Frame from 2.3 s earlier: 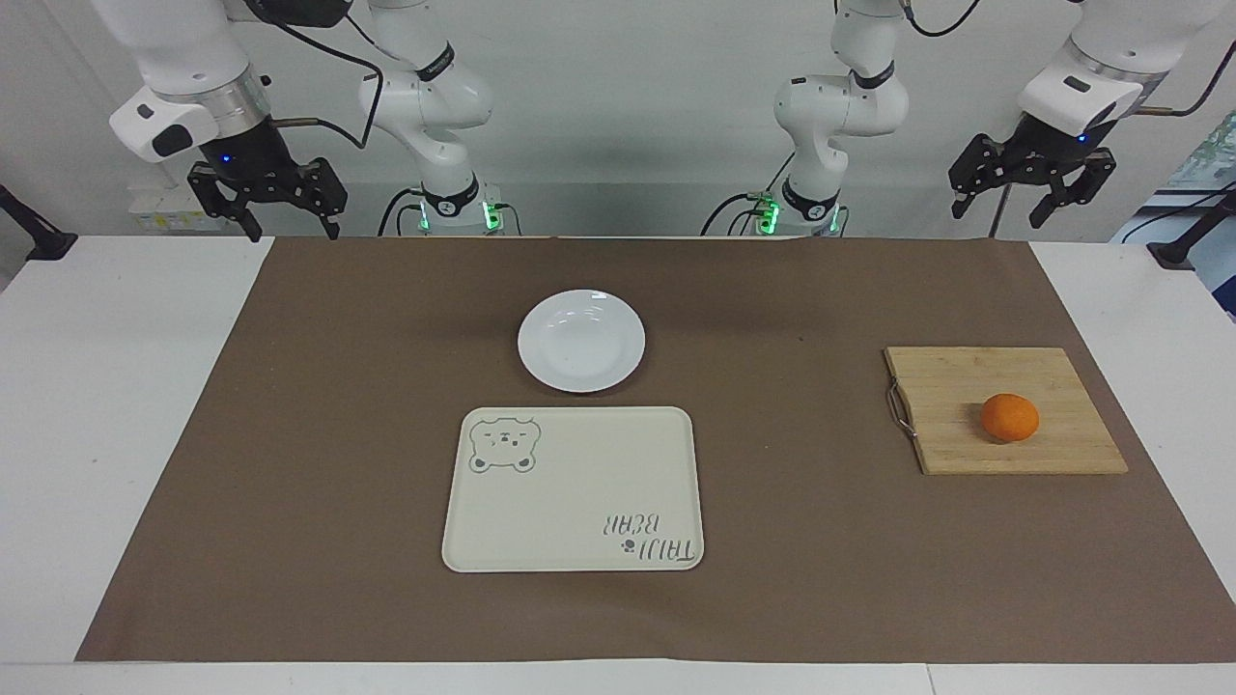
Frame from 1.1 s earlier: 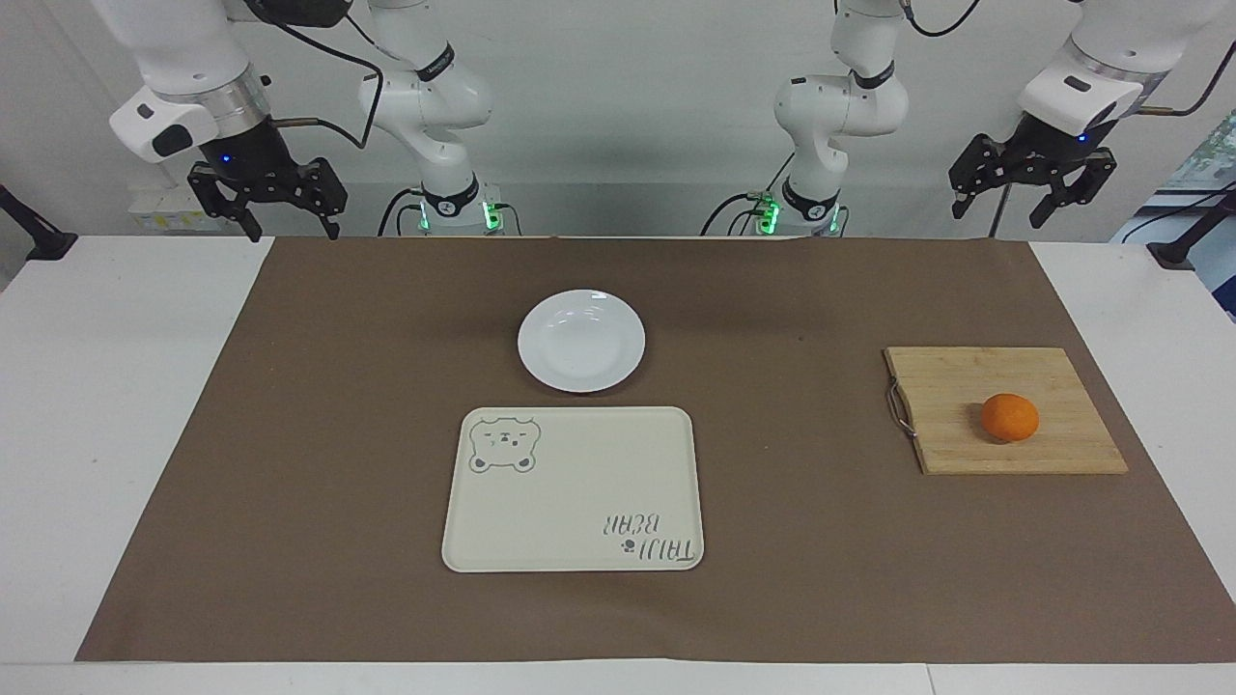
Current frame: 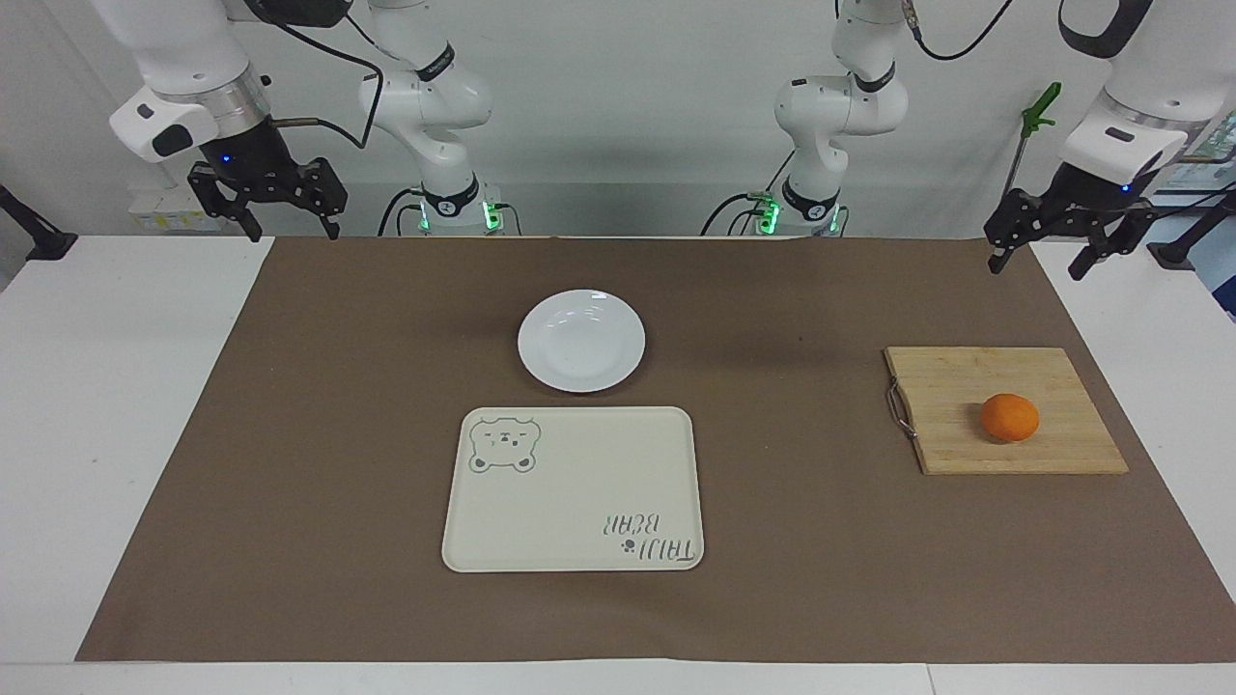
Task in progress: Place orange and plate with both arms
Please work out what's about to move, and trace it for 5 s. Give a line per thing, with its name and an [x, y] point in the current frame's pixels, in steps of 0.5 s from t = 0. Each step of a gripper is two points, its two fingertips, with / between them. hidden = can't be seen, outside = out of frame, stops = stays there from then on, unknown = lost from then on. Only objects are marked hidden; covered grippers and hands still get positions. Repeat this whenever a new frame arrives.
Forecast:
orange: [1008, 417] [1008, 417] [1008, 417] [1009, 417] [1013, 419] [1017, 417] [964, 410] [876, 402] [781, 391] [678, 364] [591, 340]
robot's left gripper: [1001, 269]/[1076, 274] [1031, 346]/[1104, 353] [1022, 409]/[1089, 418] [1002, 426]/[1061, 436] [986, 425]/[1042, 434] [993, 425]/[1039, 432] [967, 412]/[1015, 424] [837, 405]/[883, 421] [696, 382]/[741, 394] [594, 348]/[634, 362] [564, 342]/[601, 355]
robot's right gripper: [260, 235]/[332, 233] [260, 235]/[332, 233] [260, 235]/[332, 233] [260, 235]/[333, 233] [259, 241]/[332, 239] [270, 246]/[341, 243] [292, 248]/[360, 241] [314, 252]/[377, 241] [357, 257]/[411, 238] [389, 269]/[434, 245] [417, 290]/[452, 264]

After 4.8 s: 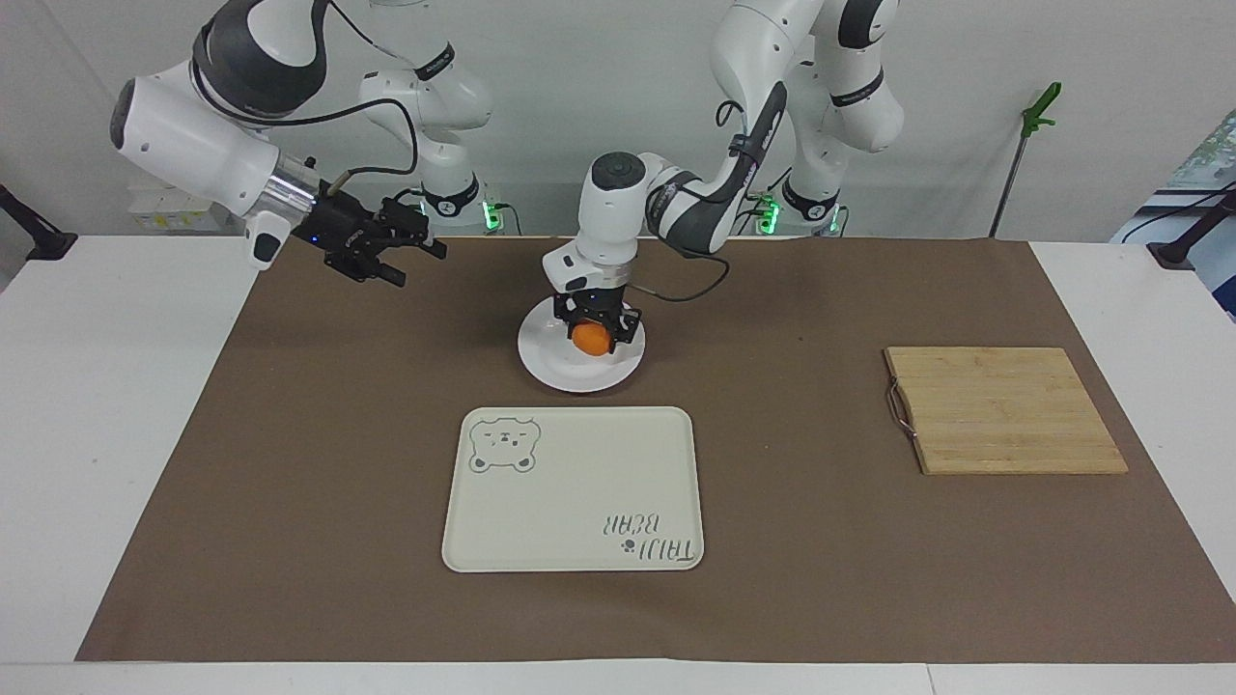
robot's left gripper: [569, 339]/[607, 353] [565, 341]/[612, 357] [606, 322]/[659, 335] [701, 356]/[758, 365] [836, 342]/[898, 355] [933, 291]/[1004, 301] [957, 249]/[1031, 259] [961, 241]/[1035, 250] stops
robot's right gripper: [406, 280]/[444, 255] [431, 301]/[462, 274] [448, 321]/[476, 291] [488, 359]/[514, 330] [502, 357]/[524, 329] [514, 349]/[536, 323] [522, 339]/[544, 313] [527, 340]/[550, 314] [537, 337]/[549, 324] stops

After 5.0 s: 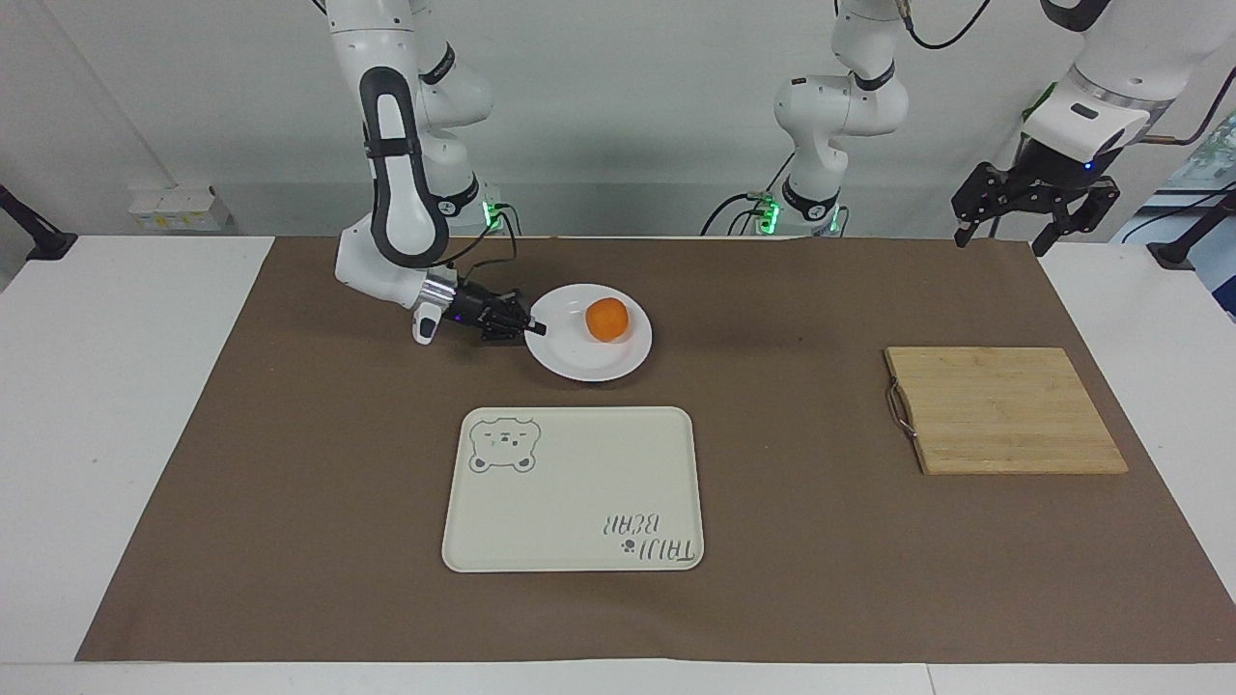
orange: [606, 319] [612, 310] [608, 325] [608, 342] [606, 376] [604, 418] [603, 505] [617, 491] [623, 476] [617, 476] [611, 462]
white plate: [589, 332] [591, 330] [593, 344] [591, 365] [587, 401] [581, 443] [574, 487] [582, 490] [587, 478] [583, 476] [577, 475]
robot's right gripper: [544, 333]/[545, 332] [544, 333]/[545, 332] [545, 347]/[546, 346] [542, 365]/[543, 364] [534, 394]/[535, 393] [526, 431]/[527, 431] [522, 469]/[523, 469] [532, 472]/[532, 472] [535, 465]/[536, 465] [530, 463]/[532, 463] [517, 465]/[532, 458]

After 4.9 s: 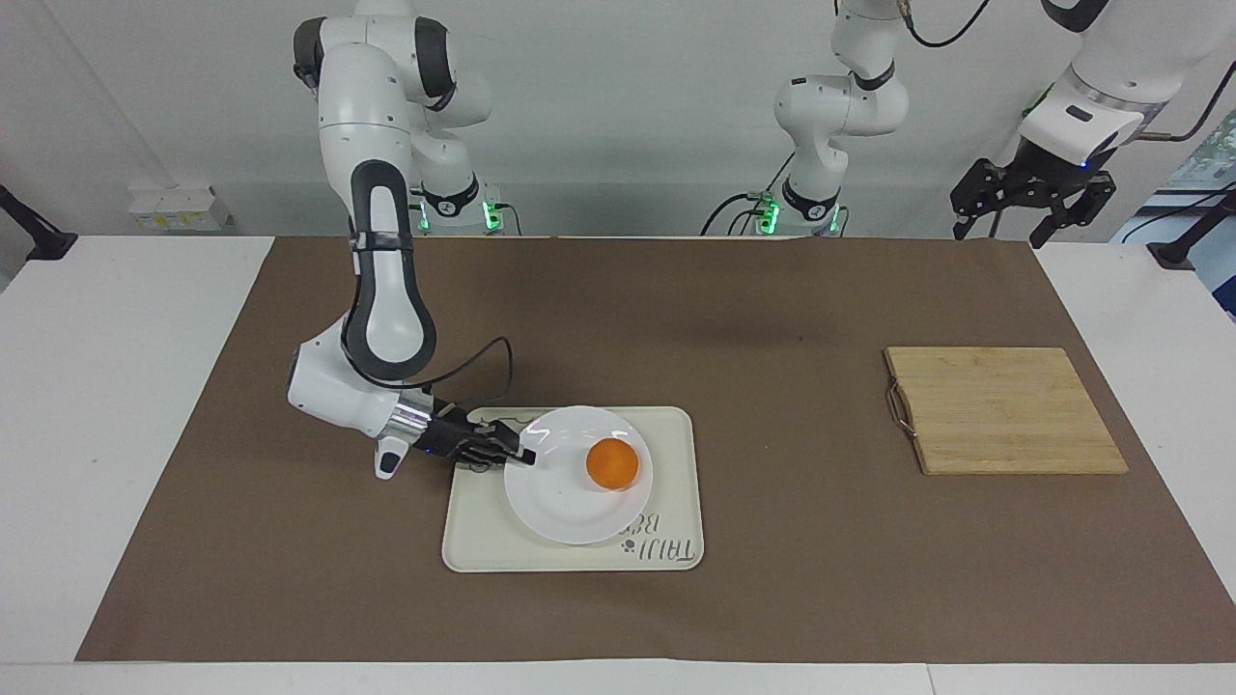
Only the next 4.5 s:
robot's right gripper: [522, 464]/[532, 459] [490, 461]/[523, 448] [443, 455]/[485, 442] [385, 431]/[441, 427] [356, 394]/[415, 393] [309, 341]/[373, 341] [275, 274]/[340, 276] [255, 208]/[324, 211] stops

